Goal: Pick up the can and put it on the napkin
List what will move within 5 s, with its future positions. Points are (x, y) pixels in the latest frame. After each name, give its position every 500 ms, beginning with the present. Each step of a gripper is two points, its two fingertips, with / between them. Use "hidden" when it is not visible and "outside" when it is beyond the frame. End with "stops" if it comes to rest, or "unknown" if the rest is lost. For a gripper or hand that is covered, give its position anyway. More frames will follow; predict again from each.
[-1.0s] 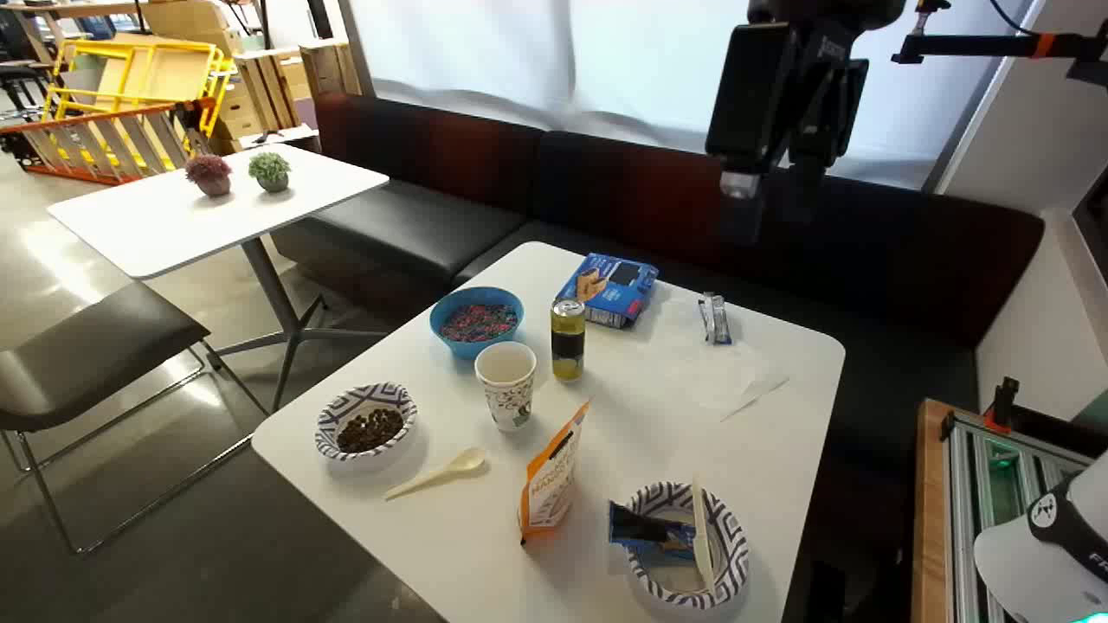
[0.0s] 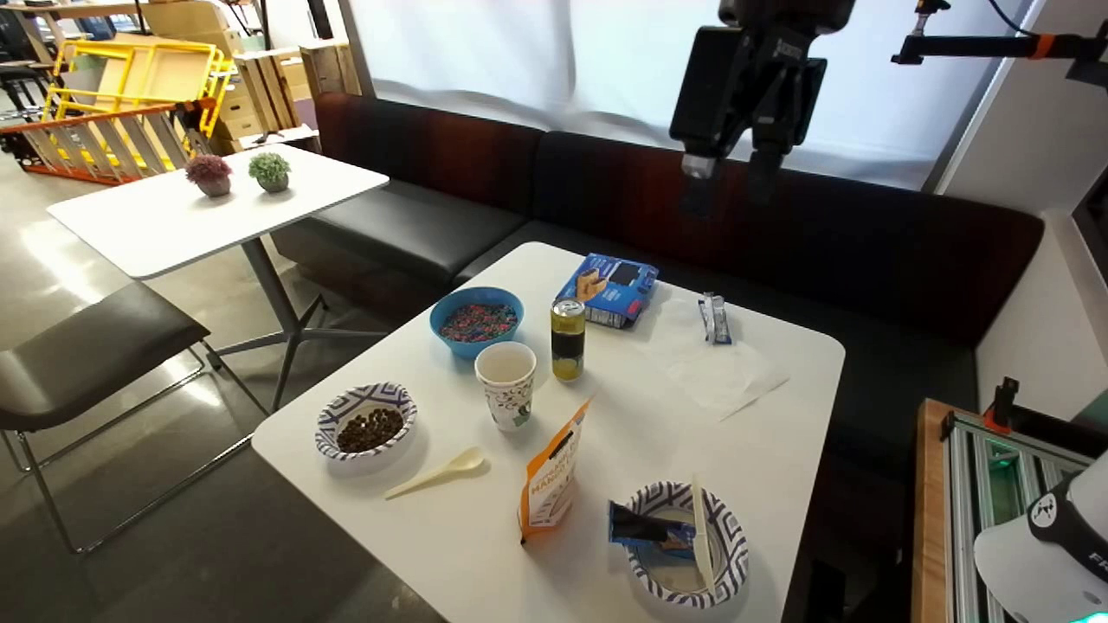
yellow and black can: (568, 341) (568, 341) (568, 341) (568, 341) (568, 341) (568, 341) (568, 341) (569, 342) (573, 346) (590, 350) (637, 355)
gripper: (751, 201)/(698, 214) (681, 202)/(636, 215) (637, 250)/(596, 266) (623, 278)/(585, 299) (605, 276)/(566, 294) (602, 278)/(562, 295) (595, 300)/(557, 320) (585, 305)/(550, 326) (576, 313)/(553, 329) (598, 321)/(576, 341) (670, 321)/(658, 347)

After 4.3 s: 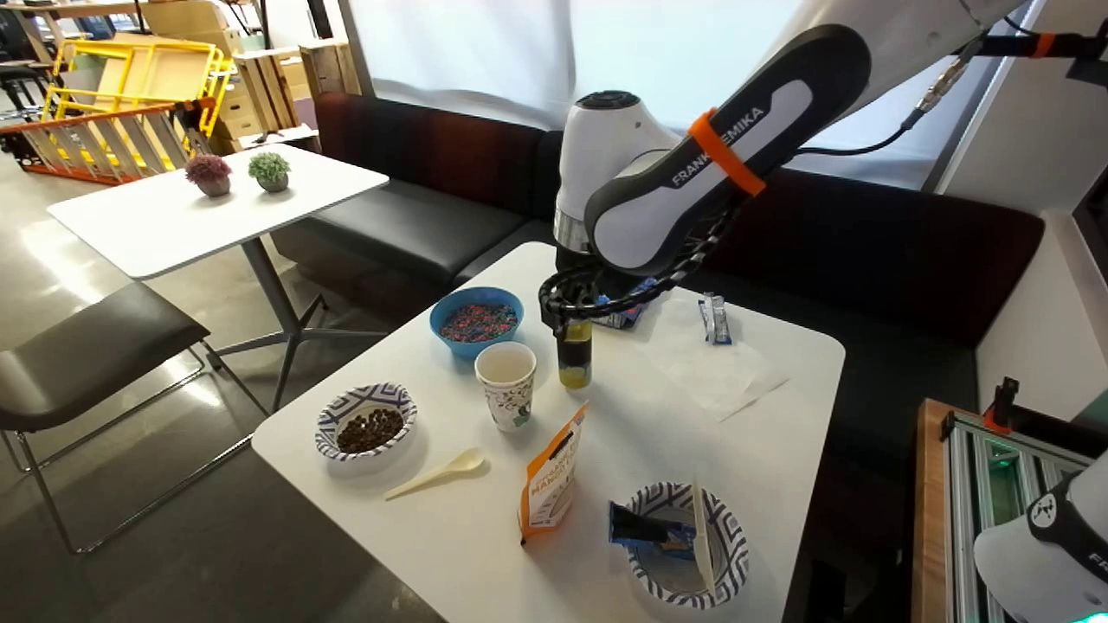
yellow and black can: (575, 348) (621, 353) (668, 359) (705, 362) (715, 345) (722, 331) stops
gripper: (583, 318)/(560, 336) (645, 319)/(628, 342) (704, 327)/(702, 356) (703, 331)/(701, 359) (718, 317)/(714, 343) (724, 298)/(720, 322) (725, 299)/(719, 321) (724, 302)/(718, 324) (726, 284)/(718, 317) (757, 246)/(736, 281) (808, 239)/(788, 288)

